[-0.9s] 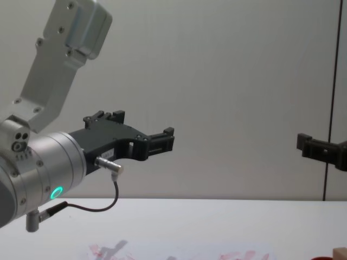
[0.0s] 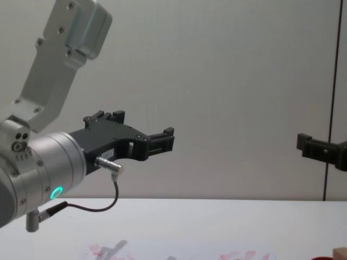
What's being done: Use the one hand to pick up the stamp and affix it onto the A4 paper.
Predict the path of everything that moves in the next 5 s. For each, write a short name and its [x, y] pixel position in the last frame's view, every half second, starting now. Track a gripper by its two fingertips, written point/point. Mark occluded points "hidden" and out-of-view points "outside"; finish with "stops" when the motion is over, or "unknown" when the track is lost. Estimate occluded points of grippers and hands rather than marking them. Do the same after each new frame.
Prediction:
wooden block stamp: [342, 258] [342, 258] [342, 258] [342, 258] [342, 258] [342, 258] [342, 258] [342, 258] [341, 258] [332, 247] [310, 219]
right gripper: [300, 140]/[346, 126] [300, 140]/[346, 126] [303, 146]/[346, 131] [323, 189]/[346, 173] [331, 223]/[346, 206] [321, 250]/[346, 234] outside outside outside outside [296, 219]/[314, 215]

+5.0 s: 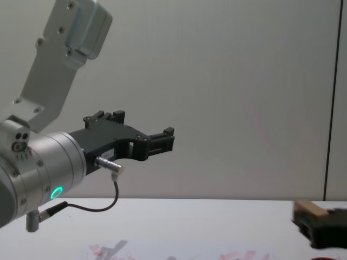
wooden block stamp: [310, 219] [253, 218] [220, 259] hidden [196, 258] [219, 218] [264, 220] [292, 234] [320, 248] [326, 254] [323, 255]
white paper with red marks: [177, 253] [177, 253] [177, 253] [168, 257] [157, 250] stops
right gripper: [296, 219]/[314, 215] [240, 218]/[258, 214] [208, 259]/[226, 259] outside [185, 259]/[203, 259] [207, 220]/[225, 216] [252, 223]/[270, 218] [280, 238]/[299, 232] [308, 253]/[327, 247] [314, 259]/[333, 253] [304, 259]/[337, 249]

